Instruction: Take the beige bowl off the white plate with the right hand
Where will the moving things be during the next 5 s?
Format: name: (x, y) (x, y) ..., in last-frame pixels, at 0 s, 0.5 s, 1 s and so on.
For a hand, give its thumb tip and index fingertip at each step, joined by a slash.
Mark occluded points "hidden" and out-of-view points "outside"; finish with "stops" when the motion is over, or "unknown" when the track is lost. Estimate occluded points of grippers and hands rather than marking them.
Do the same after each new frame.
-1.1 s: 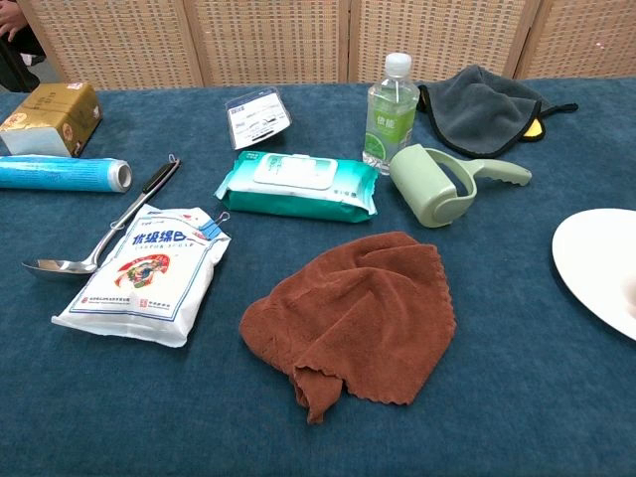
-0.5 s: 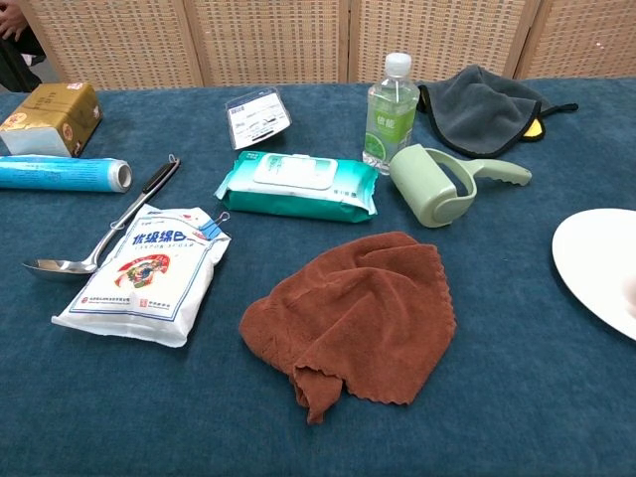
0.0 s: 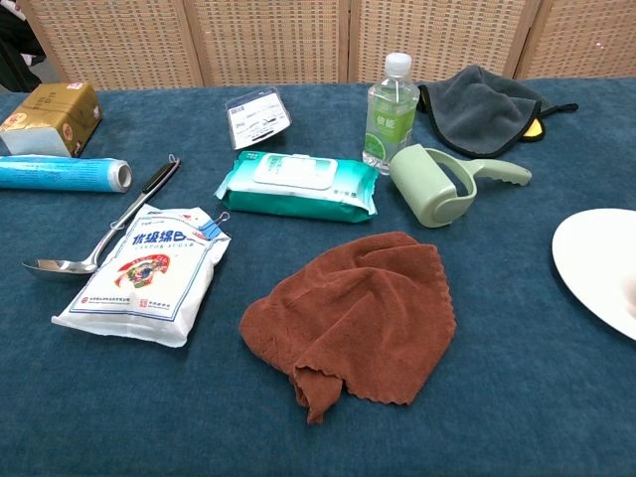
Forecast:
beige bowl: hidden hidden hidden hidden (630, 252) (631, 224) (610, 200) (570, 249) (537, 325) (531, 328) (531, 328)
black robot hand: outside outside outside outside outside outside (634, 241)/(634, 227) (622, 289)/(622, 277) (601, 372)/(587, 350) (614, 375)/(530, 276) (634, 273)/(611, 181)

